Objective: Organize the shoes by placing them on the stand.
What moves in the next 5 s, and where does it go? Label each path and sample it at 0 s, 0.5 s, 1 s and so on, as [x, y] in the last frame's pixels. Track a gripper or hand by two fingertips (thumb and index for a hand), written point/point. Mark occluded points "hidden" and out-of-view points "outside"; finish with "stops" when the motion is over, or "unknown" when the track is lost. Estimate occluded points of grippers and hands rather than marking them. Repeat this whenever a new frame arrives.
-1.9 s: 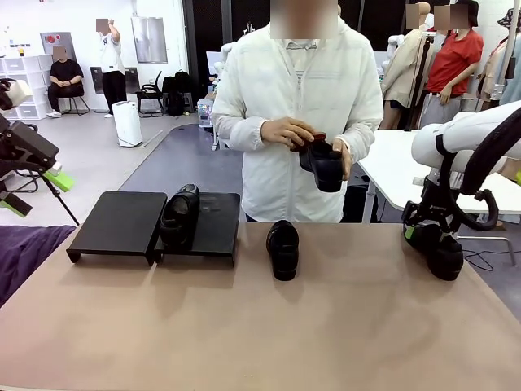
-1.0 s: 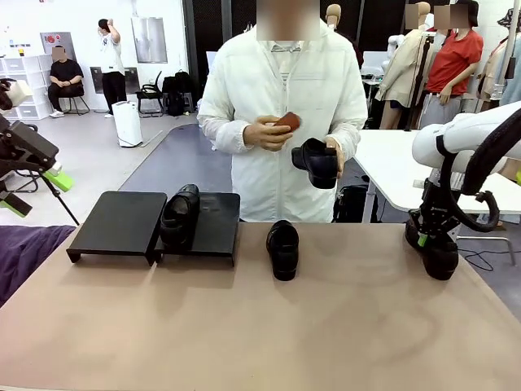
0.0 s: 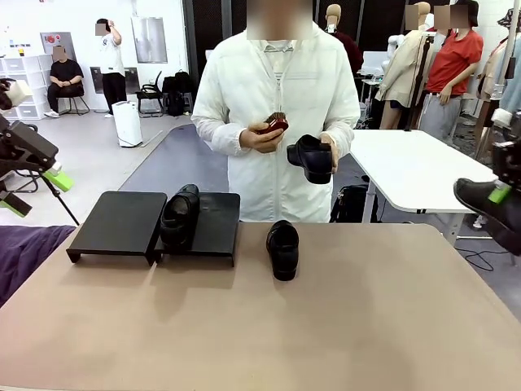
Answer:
black leather shoe: [498, 215] [477, 219] [450, 220] hidden hidden [415, 265] [289, 288] [266, 308] [262, 317] [252, 328] [247, 333]
black leather shoe: [312, 159] [321, 191] [328, 226] [325, 251] stops
red-brown shoe brush: [274, 124] [280, 129] [287, 134] [291, 136] [276, 186] hidden hidden hidden hidden hidden hidden
hand on the left: [268, 125]/[283, 130] [276, 129]/[289, 136] [284, 131]/[295, 140] [287, 134]/[298, 143] [275, 183]/[280, 194] [247, 220]/[244, 230] outside outside outside outside outside
hand on the right: [322, 142]/[334, 172] [333, 177]/[343, 204] [341, 217]/[349, 239] [338, 244]/[347, 266] [335, 206]/[328, 212] [339, 223]/[344, 231] outside outside outside outside outside
robot's right gripper: [493, 203]/[491, 202] [498, 213]/[496, 213] [442, 211]/[441, 210] outside outside [374, 258]/[372, 257] [261, 283]/[259, 282] [255, 288]/[254, 287] [245, 314]/[243, 314] [240, 325]/[238, 325] [237, 321]/[218, 317]

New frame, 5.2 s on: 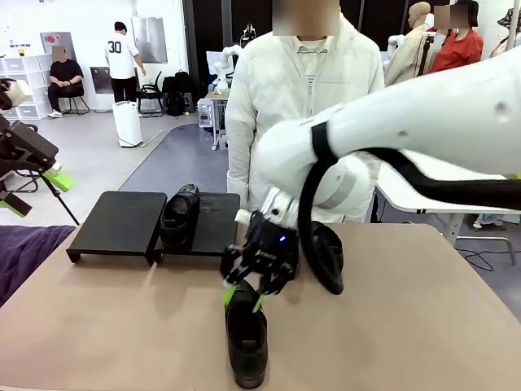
robot's left gripper: [68, 188]/[30, 210] [67, 188]/[30, 210] [67, 188]/[30, 210] [67, 188]/[30, 210] [67, 188]/[30, 210] [207, 210]/[160, 230] [232, 227]/[186, 246] [239, 241]/[190, 257] [234, 302]/[187, 314] [245, 310]/[203, 320] [245, 324]/[203, 331]
robot's right gripper: [257, 305]/[230, 297] [396, 239]/[359, 215] [458, 231]/[423, 209] [455, 226]/[422, 203] stops

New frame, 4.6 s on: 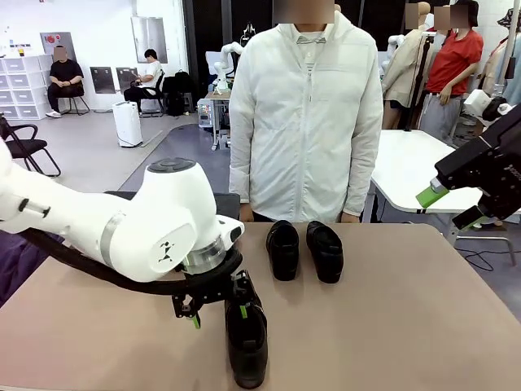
black leather shoe: [246, 332] [246, 332] [246, 332] [247, 328] [244, 281] [224, 234] [225, 233] [219, 209] [216, 202] stops
robot's left gripper: [244, 315]/[202, 323] [246, 324]/[204, 331] [237, 329]/[216, 332] [230, 330]/[228, 331] [232, 278]/[230, 278] [203, 231]/[201, 232] [210, 238]/[208, 238] [206, 217]/[204, 217] [206, 211]/[205, 211] [201, 205]/[199, 205] [205, 208]/[203, 208]

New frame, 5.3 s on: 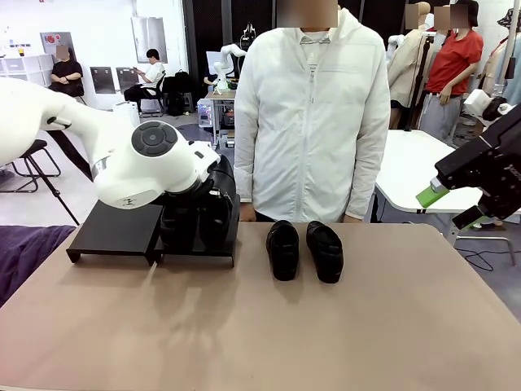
black leather shoe: [217, 202] [216, 207] [215, 211] stops
robot's left gripper: [204, 209]/[203, 210] [203, 214]/[202, 214] [205, 214]/[200, 214] [214, 210]/[192, 212] [220, 200]/[188, 202] [238, 201]/[206, 202] [156, 199]/[119, 214] [68, 198]/[34, 220] [82, 204]/[45, 223] stops
robot's right gripper: [455, 226]/[421, 202] [455, 226]/[421, 202] [455, 226]/[421, 202] [455, 226]/[421, 202] [455, 226]/[421, 202] [455, 226]/[421, 202] [455, 225]/[421, 202] [455, 225]/[421, 202] [455, 225]/[421, 202] [455, 225]/[421, 202] [442, 223]/[405, 202]

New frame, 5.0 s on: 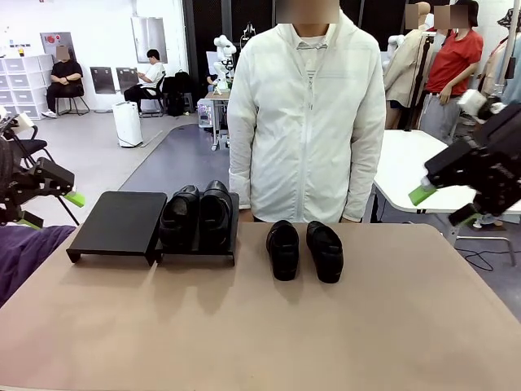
black leather shoe: [283, 250] [283, 250] [283, 250] [283, 250] [283, 250] [283, 250] [283, 250] [283, 250] [281, 247] [293, 247] [321, 263]
robot's right gripper: [442, 223]/[405, 202] [332, 234]/[295, 232] [331, 231]/[294, 229] [318, 230]/[285, 227] [314, 240]/[282, 237] [316, 244]/[285, 241] [307, 248]/[291, 246] [298, 247]/[296, 247] [296, 247]/[295, 247] [302, 224]/[300, 224] [353, 274]/[351, 274]

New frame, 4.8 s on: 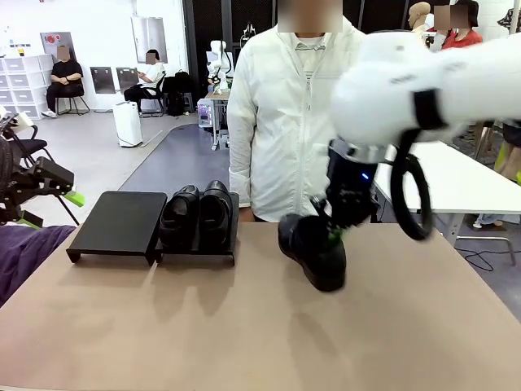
black leather shoe: [313, 252] [332, 280] [322, 294] [271, 319] [239, 331] stops
robot's left gripper: [81, 203]/[43, 223] [81, 203]/[43, 223] [81, 203]/[43, 223] [81, 203]/[43, 223] [81, 203]/[43, 223] [81, 203]/[43, 223] [80, 203]/[43, 223] [80, 203]/[43, 223] [80, 203]/[43, 223] [80, 203]/[43, 223] [106, 211]/[68, 229]
robot's right gripper: [337, 244]/[335, 244] [356, 280]/[355, 280] [337, 299]/[335, 298] [267, 339]/[266, 338] [254, 336]/[248, 334] [272, 320]/[244, 313] [427, 294]/[384, 289] [503, 268]/[468, 244] stops

